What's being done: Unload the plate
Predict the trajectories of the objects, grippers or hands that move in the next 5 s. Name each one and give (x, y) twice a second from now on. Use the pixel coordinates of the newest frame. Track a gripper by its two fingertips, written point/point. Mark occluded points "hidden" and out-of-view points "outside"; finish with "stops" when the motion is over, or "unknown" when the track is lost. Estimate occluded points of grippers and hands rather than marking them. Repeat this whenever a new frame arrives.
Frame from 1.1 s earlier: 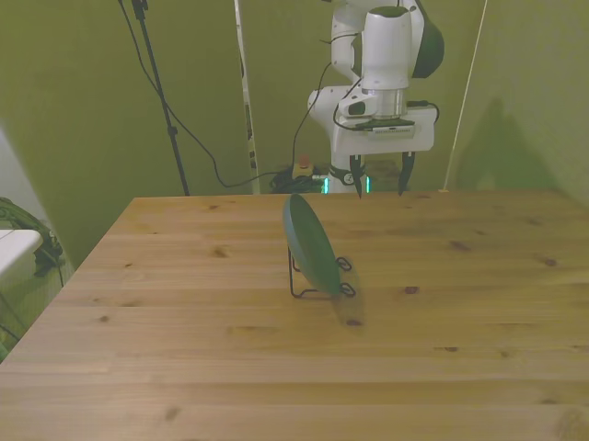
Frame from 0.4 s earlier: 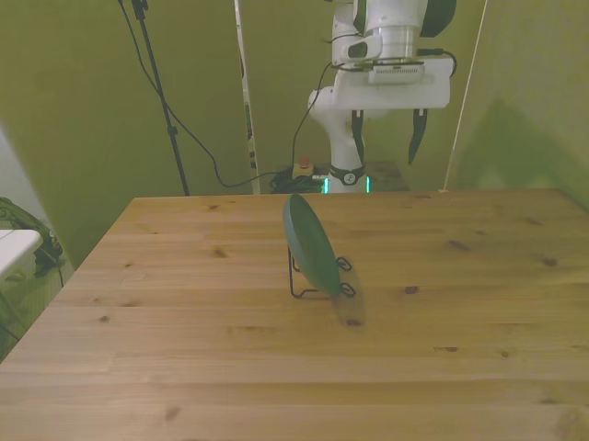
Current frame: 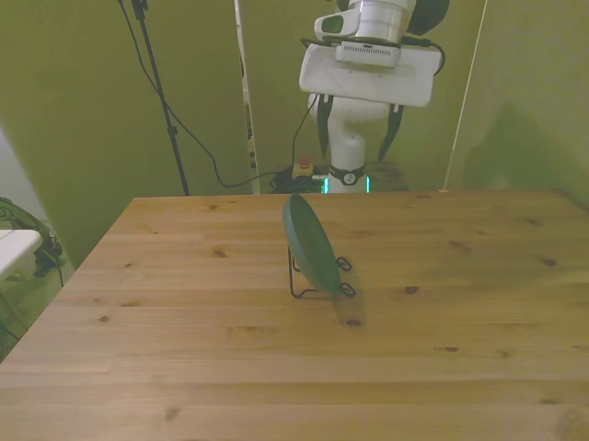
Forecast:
green plate: (311, 244) (311, 244) (311, 244) (311, 244) (311, 244) (311, 244) (312, 244) (325, 243) (353, 243) (389, 243) (423, 265)
black wire plate stand: (315, 271) (315, 271) (315, 271) (315, 271) (315, 271) (315, 271) (316, 271) (334, 272) stops
gripper: (330, 154)/(378, 162) (312, 151)/(359, 163) (267, 146)/(311, 165) (260, 179)/(303, 198) (268, 194)/(311, 211) (273, 198)/(317, 214) (283, 204)/(307, 213) (287, 205)/(296, 208) (293, 203)/(293, 203) (311, 181)/(311, 181) (391, 242)/(391, 242)

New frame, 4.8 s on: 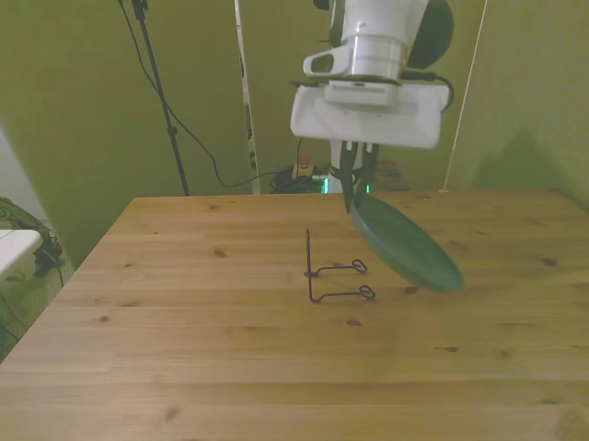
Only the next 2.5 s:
green plate: (407, 243) (438, 287) (462, 323) (455, 324) stops
gripper: (352, 209)/(352, 209) (410, 270)/(410, 270) (401, 298)/(401, 298) (396, 299)/(396, 299) (390, 295)/(396, 296) (393, 235)/(425, 237)

